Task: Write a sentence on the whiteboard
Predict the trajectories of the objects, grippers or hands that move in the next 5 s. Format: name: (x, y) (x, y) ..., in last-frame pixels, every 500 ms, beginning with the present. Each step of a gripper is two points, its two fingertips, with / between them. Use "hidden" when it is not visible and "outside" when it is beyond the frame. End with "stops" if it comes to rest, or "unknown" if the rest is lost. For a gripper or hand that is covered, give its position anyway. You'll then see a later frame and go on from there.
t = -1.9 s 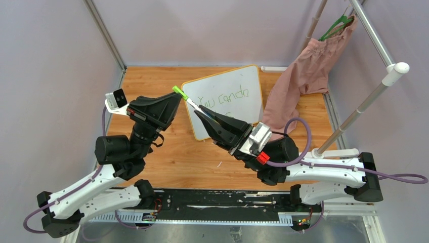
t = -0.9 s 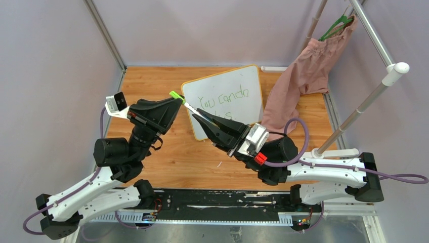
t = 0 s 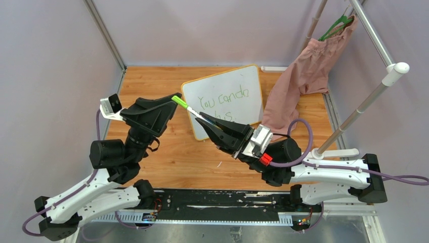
white marker with green cap: (197, 113) (197, 114) (198, 115) (198, 116) (198, 116) (197, 115) (196, 113) (196, 112) (194, 112) (192, 119) (186, 117)
robot's left gripper: (181, 94)/(175, 101) (185, 95)/(181, 99) (184, 96)/(182, 99) (184, 96)/(182, 99) (184, 97)/(183, 98) (184, 97)/(184, 97) (184, 94)/(183, 95) (185, 93)/(184, 94) (183, 92)/(182, 93) (176, 99)/(176, 99) (170, 98)/(170, 98)
robot's right gripper: (197, 117)/(198, 115) (197, 118)/(199, 116) (197, 118)/(199, 116) (197, 119)/(198, 117) (197, 119)/(198, 117) (196, 117)/(198, 115) (195, 114)/(196, 112) (194, 112)/(195, 110) (193, 112)/(194, 110) (188, 122)/(190, 119) (186, 133)/(193, 120)

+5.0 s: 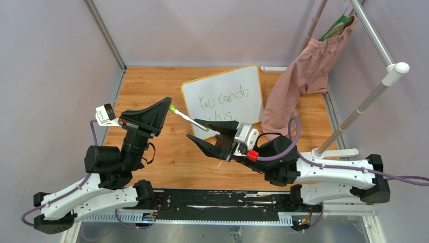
white marker with green cap: (186, 117) (180, 120) (188, 137) (193, 140) (206, 141) (219, 141) (230, 142) hidden hidden hidden hidden
robot's left gripper: (170, 98)/(170, 98) (166, 102)/(166, 102) (183, 120)/(184, 121) (190, 124)/(191, 125) (192, 126)/(192, 127) (187, 120)/(194, 134) (155, 117)/(171, 129) (156, 123)/(177, 134) (144, 123)/(166, 131) (147, 124)/(168, 132) (148, 124)/(170, 132)
robot's right gripper: (186, 135)/(193, 120) (204, 142)/(211, 119) (206, 145)/(210, 129) (195, 150)/(199, 137) (189, 145)/(191, 137) (194, 144)/(194, 144) (229, 149)/(229, 148) (230, 159)/(230, 159) (224, 160)/(224, 160) stops

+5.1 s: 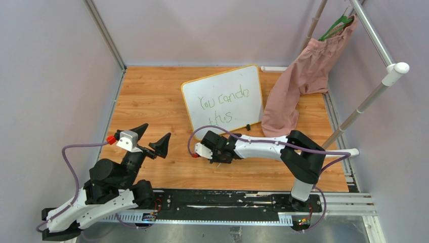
robot's left gripper: (148, 124)/(170, 132) (148, 124)/(170, 132) (149, 124)/(171, 132) (149, 124)/(171, 132) (150, 124)/(171, 132) (152, 124)/(173, 132) (155, 124)/(177, 133) (158, 132)/(176, 128) (160, 137)/(180, 133) (160, 137)/(179, 137) (163, 138)/(182, 140)
robot's right gripper: (225, 157)/(225, 156) (225, 158)/(225, 156) (225, 158)/(225, 155) (225, 158)/(225, 155) (225, 158)/(226, 152) (225, 151)/(227, 143) (236, 136)/(242, 128) (259, 125)/(273, 125) (248, 147)/(258, 146) (243, 158)/(250, 159) (240, 158)/(245, 159)

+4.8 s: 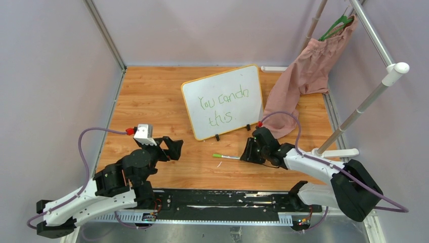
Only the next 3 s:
robot's left gripper: (162, 138)/(182, 139) (164, 139)/(183, 140) (161, 140)/(181, 141) (169, 132)/(191, 130) (169, 106)/(193, 104) (166, 81)/(194, 85) (128, 79)/(157, 81)
robot's right gripper: (241, 158)/(247, 160) (237, 157)/(242, 158) (240, 150)/(246, 151) (254, 117)/(264, 116) (252, 90)/(269, 88) (255, 81)/(278, 76) (301, 88)/(326, 85)

